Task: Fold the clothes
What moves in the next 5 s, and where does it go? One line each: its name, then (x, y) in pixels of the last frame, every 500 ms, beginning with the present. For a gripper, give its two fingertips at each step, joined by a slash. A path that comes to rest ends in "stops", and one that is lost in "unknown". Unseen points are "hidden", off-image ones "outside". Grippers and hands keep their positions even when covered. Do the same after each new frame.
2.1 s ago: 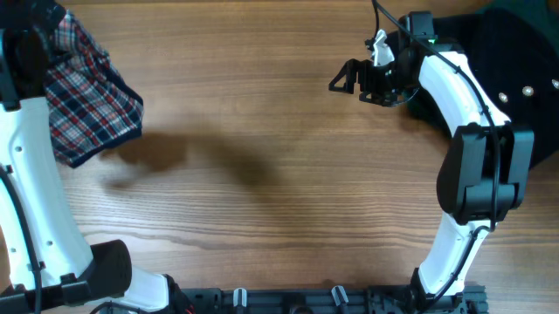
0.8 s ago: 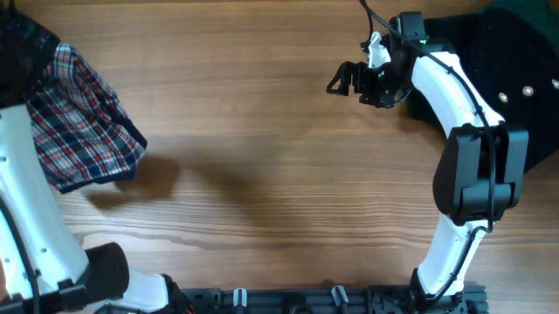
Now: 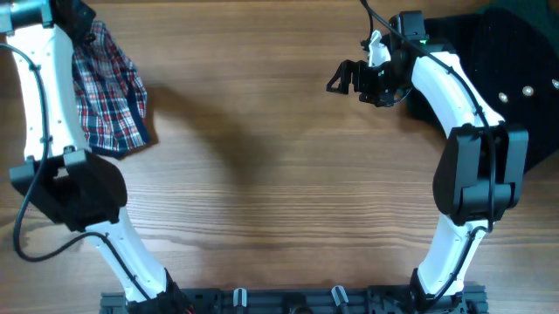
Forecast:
plaid cloth with navy trim: (103, 95) (110, 67) (110, 67) (110, 67) (110, 67) (110, 67) (110, 67) (110, 67) (110, 67) (110, 67) (102, 69)
robot's left gripper: (69, 26)/(70, 25) (79, 3)/outside (107, 65)/(141, 42) (103, 85)/(129, 53) (109, 92)/(134, 61) (123, 97)/(150, 71) (118, 95)/(145, 69) (114, 83)/(119, 77) (111, 70)/(111, 70) (112, 67)/(112, 67) (114, 72)/(114, 72)
robot's right gripper: (329, 88)/(359, 98) (330, 88)/(360, 97) (330, 88)/(361, 98) (305, 88)/(335, 87) (304, 95)/(335, 95) (305, 97)/(336, 98) (304, 94)/(335, 95) stops

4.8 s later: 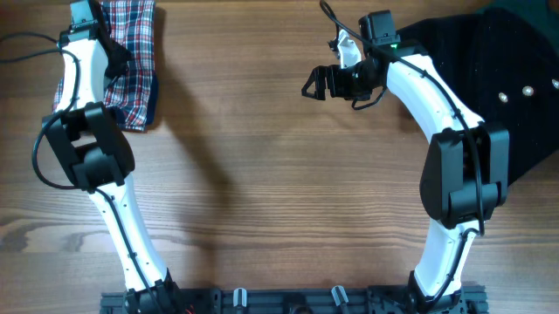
plaid cloth with navy trim: (110, 67) (90, 72) (84, 72) (92, 70) (92, 71) (92, 71) (92, 71) (90, 71) (83, 73) (79, 75) (77, 76)
robot's left gripper: (116, 72)/(116, 72) (86, 80)/(86, 80) (98, 70)/(99, 69) (106, 27)/(106, 27) (132, 24)/(132, 24) (134, 23)/(134, 23) (107, 26)/(107, 26) (97, 36)/(97, 36) (79, 42)/(79, 42) (55, 41)/(89, 24) (108, 32)/(147, 11)
robot's right gripper: (304, 92)/(335, 93) (304, 90)/(334, 92) (303, 90)/(333, 91) (303, 90)/(333, 92) (303, 90)/(333, 92) (303, 92)/(334, 93) (303, 91)/(333, 92) (303, 90)/(333, 92) (303, 90)/(333, 92) (302, 86)/(332, 87) (347, 62)/(385, 66)

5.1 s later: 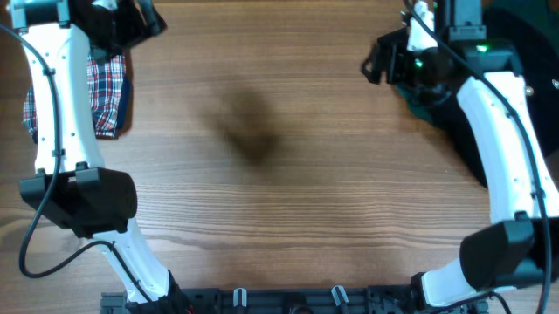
robot's left gripper: (125, 47)/(164, 27) (122, 97)/(156, 70) (75, 112)/(105, 82) (82, 108)/(116, 86) (73, 119)/(105, 97) (70, 111)/(102, 88) (126, 41)/(166, 24) (124, 54)/(172, 38) (111, 55)/(162, 39) (90, 62)/(151, 62) (111, 160)/(163, 157)
robot's right gripper: (364, 69)/(405, 75) (373, 82)/(416, 87) (373, 81)/(416, 86) (373, 78)/(416, 83) (373, 76)/(416, 81) (373, 71)/(416, 75) (398, 61)/(442, 72) (433, 56)/(486, 67) stops

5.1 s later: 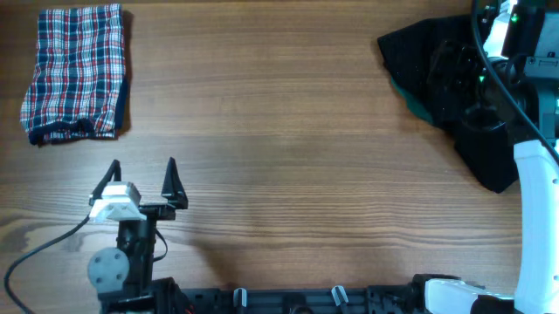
robot's left gripper: (116, 161)/(166, 157) (132, 168)/(177, 164) stops
robot's right gripper: (434, 56)/(488, 68) (434, 56)/(488, 68) (434, 56)/(488, 68) (434, 56)/(488, 68) (419, 121)/(473, 127) (391, 156)/(437, 147) (383, 166)/(427, 157) stops

